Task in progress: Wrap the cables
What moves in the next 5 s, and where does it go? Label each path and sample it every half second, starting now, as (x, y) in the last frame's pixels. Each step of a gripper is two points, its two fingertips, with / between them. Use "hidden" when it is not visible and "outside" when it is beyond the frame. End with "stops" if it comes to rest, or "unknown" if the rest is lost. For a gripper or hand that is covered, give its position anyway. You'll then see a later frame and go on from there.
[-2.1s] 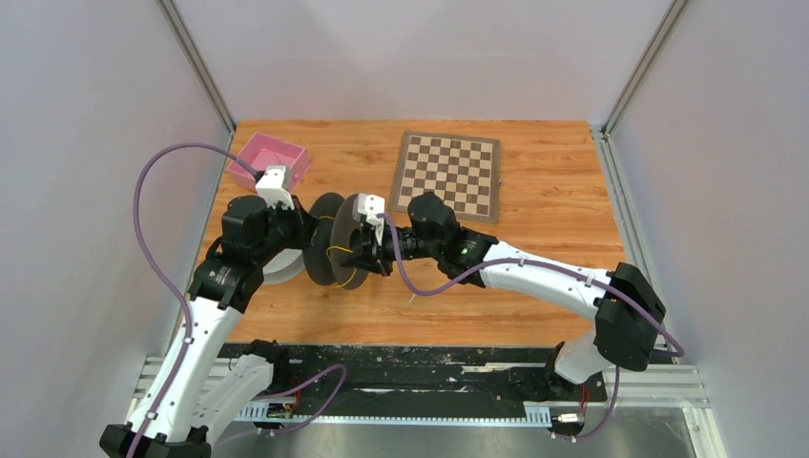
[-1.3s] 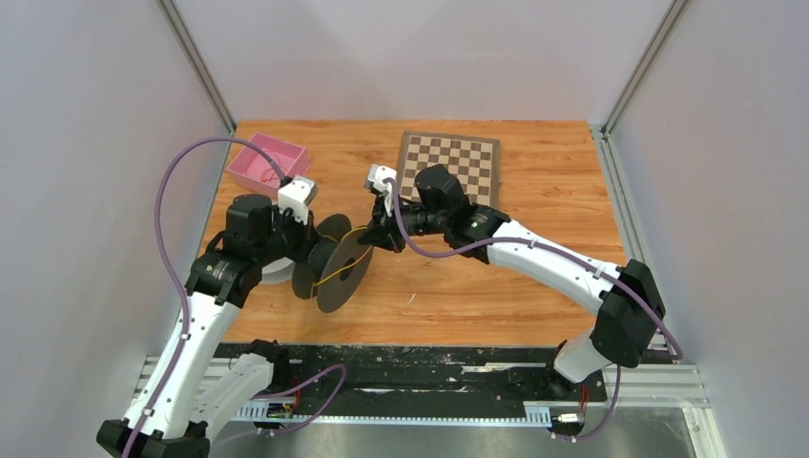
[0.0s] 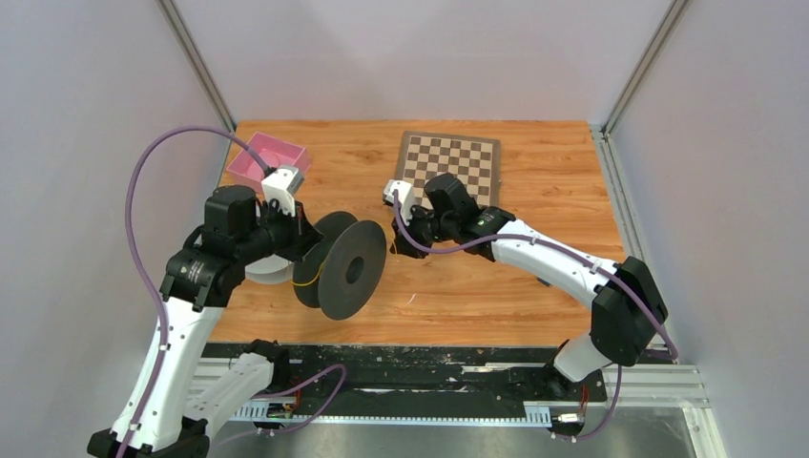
black cable spool: (340, 266) (333, 266) (332, 262) (334, 256) (335, 254) (344, 255) (347, 257) (350, 258) (347, 263) (361, 261) (353, 255)
thin yellow cable: (334, 257) (346, 244) (370, 226) (420, 226) (455, 250) (465, 261) stops
robot's left gripper: (323, 235)/(323, 235) (316, 233)/(316, 233) (313, 237)/(313, 237) (319, 230)/(319, 230) (321, 230)/(321, 230) (331, 230)/(331, 230) (335, 232)/(343, 232) (338, 232)/(348, 233) (334, 240)/(345, 241) (343, 243)/(343, 243) (340, 234)/(340, 234)
robot's right gripper: (391, 250)/(392, 248) (406, 237)/(407, 237) (428, 191)/(428, 190) (450, 214)/(451, 213) (471, 252)/(482, 251) (447, 229)/(462, 223) (421, 221)/(429, 211) (416, 217)/(420, 211) (419, 212)/(419, 211) (424, 208)/(425, 207) (426, 210)/(430, 204)

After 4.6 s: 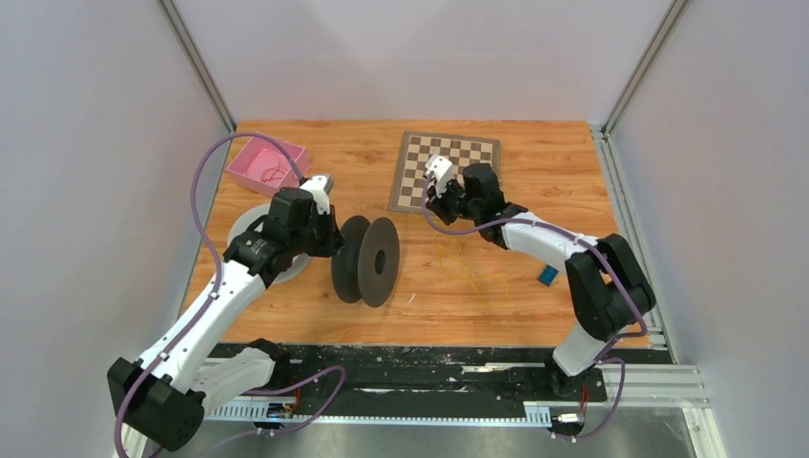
black cable spool: (365, 261) (350, 253) (353, 254) stops
thin yellow cable: (465, 263) (465, 263) (465, 261) (465, 258) (465, 257) (465, 258) (465, 259) (454, 259) (442, 258) (435, 259) (433, 258)
robot's left gripper: (345, 242)/(345, 242) (334, 234)/(334, 234) (328, 238)/(328, 238) (332, 238)/(332, 238) (345, 230)/(349, 231) (347, 230)/(352, 231) (344, 228)/(354, 230) (359, 201)/(372, 209) (399, 209)/(408, 226) (421, 206)/(427, 218) (426, 212)/(426, 212)
robot's right gripper: (426, 205)/(426, 204) (423, 216)/(429, 208) (413, 217)/(418, 209) (427, 207)/(428, 206) (432, 182)/(433, 181) (434, 186)/(434, 185) (431, 188)/(432, 188) (415, 195)/(415, 194) (409, 199)/(409, 198) (408, 207)/(409, 205) (413, 207)/(417, 193)

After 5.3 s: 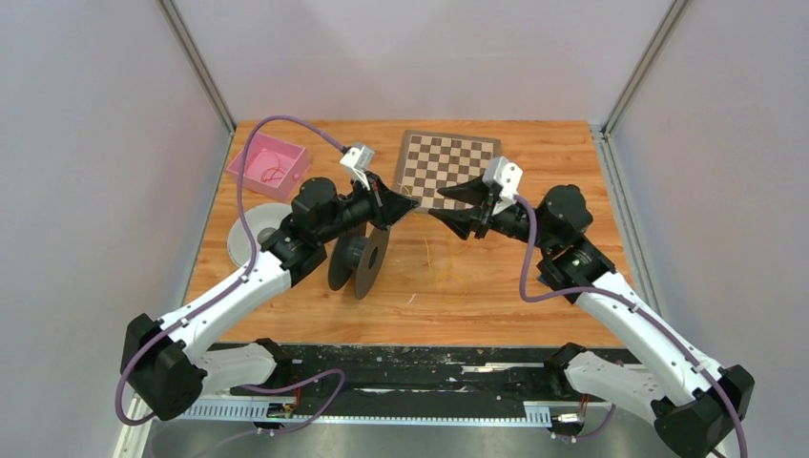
thin yellow cable: (430, 253) (427, 252) (424, 251) (421, 250) (418, 249) (415, 248) (412, 247) (409, 246) (406, 245) stops
robot's left gripper: (418, 201)/(418, 201) (409, 188)/(409, 188) (396, 191)/(406, 194) (341, 186)/(357, 208) (396, 210)/(395, 238) (415, 228)/(408, 250) (403, 231)/(403, 234) (399, 219)/(399, 219) (386, 216)/(386, 216) (369, 213)/(369, 213) (364, 209)/(364, 209)
robot's right gripper: (428, 210)/(436, 192) (409, 218)/(417, 203) (414, 204)/(415, 204) (416, 220)/(417, 219) (405, 252)/(405, 252) (403, 254)/(403, 254) (406, 258)/(406, 257) (407, 230)/(407, 229) (401, 231)/(402, 230) (385, 236)/(385, 235) (379, 235)/(379, 234)

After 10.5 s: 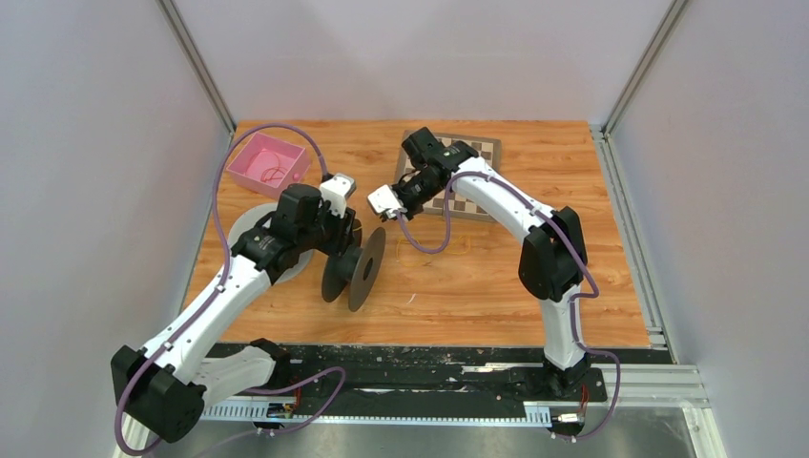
robot's left gripper: (340, 233)/(353, 239) (341, 239)/(348, 242) (345, 243)/(345, 243) (345, 245)/(345, 245) (339, 235)/(339, 235) (335, 224)/(335, 224) (331, 227)/(331, 227) (356, 227)/(356, 227) (359, 221)/(364, 225) (333, 184)/(353, 190) (338, 210)/(359, 221)
robot's right gripper: (383, 221)/(382, 220) (382, 227)/(382, 226) (380, 232)/(380, 231) (386, 244)/(385, 242) (401, 262)/(401, 262) (394, 258)/(394, 257) (399, 234)/(399, 233) (420, 193)/(420, 192) (424, 191)/(424, 190) (404, 182)/(404, 181) (389, 200)/(389, 199)

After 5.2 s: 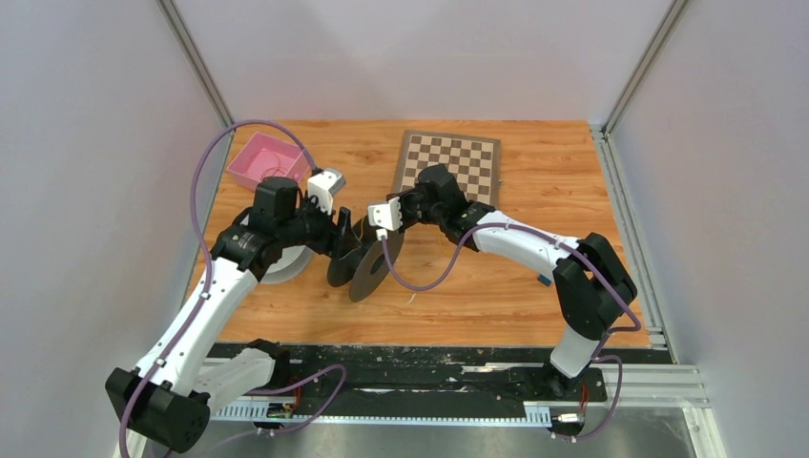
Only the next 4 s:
robot's left gripper: (341, 231)/(360, 243) (340, 241)/(356, 251) (341, 242)/(356, 252) (341, 244)/(356, 254) (341, 244)/(358, 255) (341, 244)/(358, 255) (341, 239)/(359, 250) (342, 242)/(359, 253) (343, 247)/(356, 256)

